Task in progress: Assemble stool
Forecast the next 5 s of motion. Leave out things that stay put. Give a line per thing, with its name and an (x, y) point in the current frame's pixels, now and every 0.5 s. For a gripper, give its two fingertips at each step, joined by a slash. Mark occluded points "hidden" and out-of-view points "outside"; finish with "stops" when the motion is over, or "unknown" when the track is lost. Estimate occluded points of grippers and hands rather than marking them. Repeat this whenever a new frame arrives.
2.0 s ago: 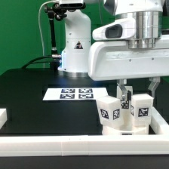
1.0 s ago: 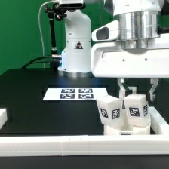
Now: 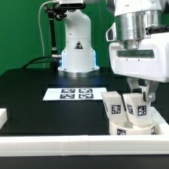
white stool leg: (138, 111) (139, 110) (138, 109) (133, 109) (131, 109) stops
white stool leg: (114, 109) (115, 106) (115, 105) (113, 105) stops
white stool leg: (138, 104) (142, 103) (144, 102) stops
gripper: (139, 97)/(148, 100) (147, 97)/(149, 101) (147, 97)/(145, 101) (145, 92)/(144, 98) (144, 86)/(151, 90) (134, 86)/(160, 89) (130, 86)/(162, 87) (123, 89)/(157, 87) (121, 93)/(149, 88) (119, 97)/(141, 91) (120, 98)/(142, 92)

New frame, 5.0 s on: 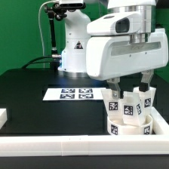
white stool leg: (131, 109) (130, 110) (129, 110) (129, 110) (128, 110) (129, 110) (131, 111) (134, 111) (141, 111) (147, 112) (147, 111)
white stool leg: (112, 105) (112, 105) (111, 105) (111, 105) (110, 105) (111, 105) (112, 105) (113, 105) (114, 107) (114, 109) (115, 110)
white stool leg: (144, 102) (144, 103) (144, 103) (144, 104) (144, 104) (144, 104) (146, 104) (147, 104) (143, 104) (133, 104) (132, 103)
round white stool seat: (130, 125) (129, 125) (128, 126) (128, 126) (127, 126) (128, 126) (129, 126) (130, 126) stops
gripper: (120, 98)/(142, 92) (121, 102)/(142, 96) (125, 102)/(137, 98) (124, 101)/(137, 99) (120, 101)/(137, 100) (122, 100)/(138, 101) (123, 100)/(138, 102) (128, 100)/(138, 103) (137, 100)/(141, 103) (144, 99)/(143, 103) (147, 98)/(143, 103)

